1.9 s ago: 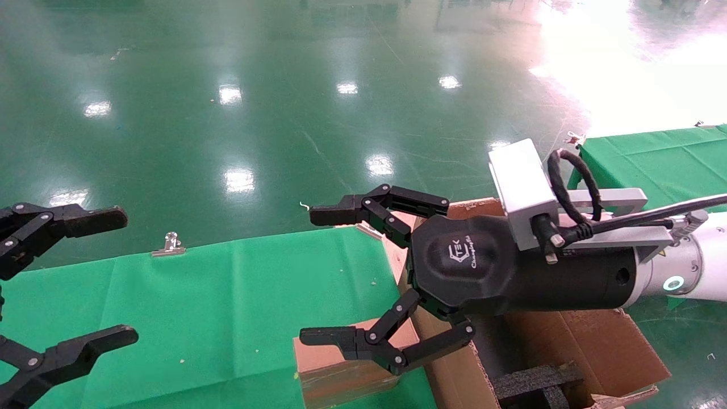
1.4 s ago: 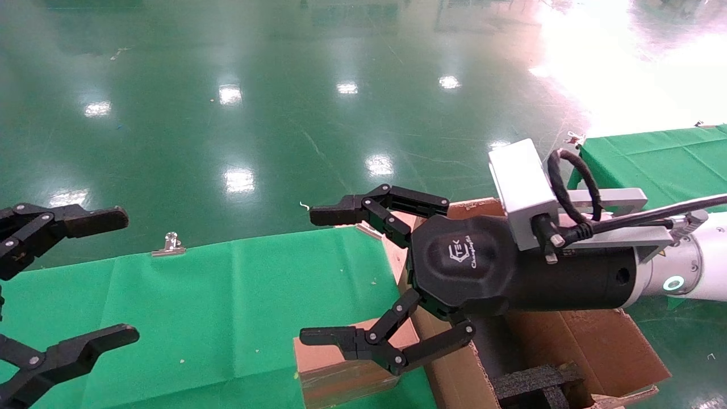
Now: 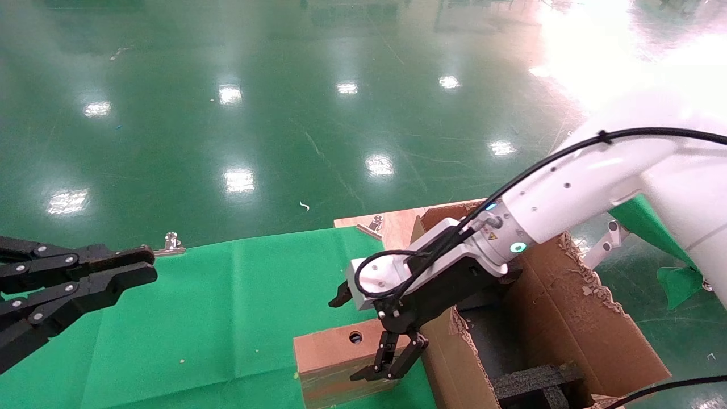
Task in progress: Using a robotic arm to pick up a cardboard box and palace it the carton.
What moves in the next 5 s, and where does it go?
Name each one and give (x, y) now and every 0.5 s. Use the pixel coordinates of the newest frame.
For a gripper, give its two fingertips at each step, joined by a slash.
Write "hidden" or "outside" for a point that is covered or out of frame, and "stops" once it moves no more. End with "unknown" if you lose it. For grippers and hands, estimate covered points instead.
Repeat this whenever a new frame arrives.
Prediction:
small brown cardboard box: (353, 362) (353, 362) (353, 362) (354, 364) (355, 366) (353, 361) (345, 273) (358, 198) (440, 192) (537, 201) (566, 228)
robot's left gripper: (95, 280)/(92, 260) (95, 272)/(94, 267) (95, 272)/(94, 266) (94, 283)/(91, 257) (87, 308)/(78, 239) (75, 328)/(63, 229) (71, 333)/(59, 226) stops
robot's right gripper: (353, 365)/(336, 308) (369, 371)/(346, 320) (374, 373)/(348, 325) (371, 372)/(348, 328) (364, 366)/(350, 339) (358, 353)/(349, 336) (352, 274)/(344, 257) (367, 182)/(360, 164) (447, 156)/(444, 138) (538, 181)/(537, 164) (572, 207)/(577, 195)

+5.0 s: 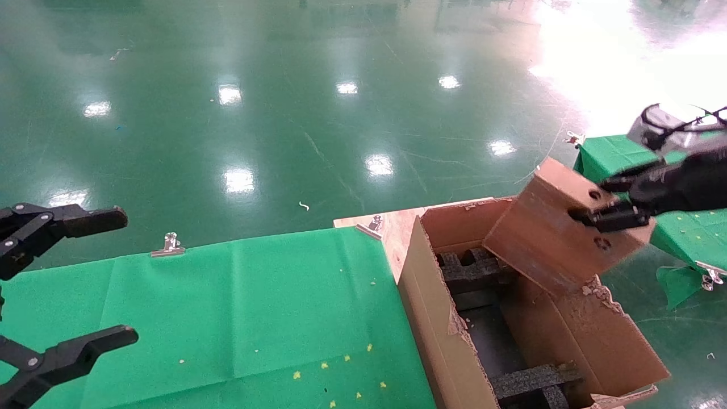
small brown cardboard box: (566, 228) (566, 241) (566, 254) (566, 276) (566, 301) (565, 296) (566, 289) (571, 292) (567, 303) (558, 309) (550, 315)
robot's right gripper: (572, 207)/(577, 195) (586, 231)/(594, 223) (586, 229)/(594, 222) (594, 231)/(604, 226) (576, 258)/(586, 253) (569, 258)/(580, 254) (567, 258)/(578, 253) (571, 265)/(583, 261) (568, 279)/(581, 276) (558, 289)/(569, 287) (548, 302)/(557, 299)

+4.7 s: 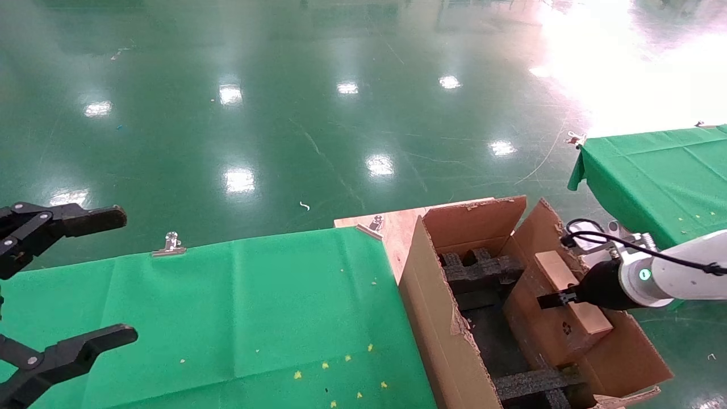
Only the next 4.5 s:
small brown cardboard box: (554, 311) (548, 318) (544, 321) (537, 324) (528, 325) stops
robot's right gripper: (555, 294)/(564, 291) (543, 307)/(553, 304) (537, 315)/(546, 312) (536, 316)/(547, 312) (532, 309)/(552, 302) (510, 263)/(542, 253) (472, 212)/(508, 200) (447, 219)/(481, 204) (393, 245)/(421, 221) (344, 270)/(366, 232)

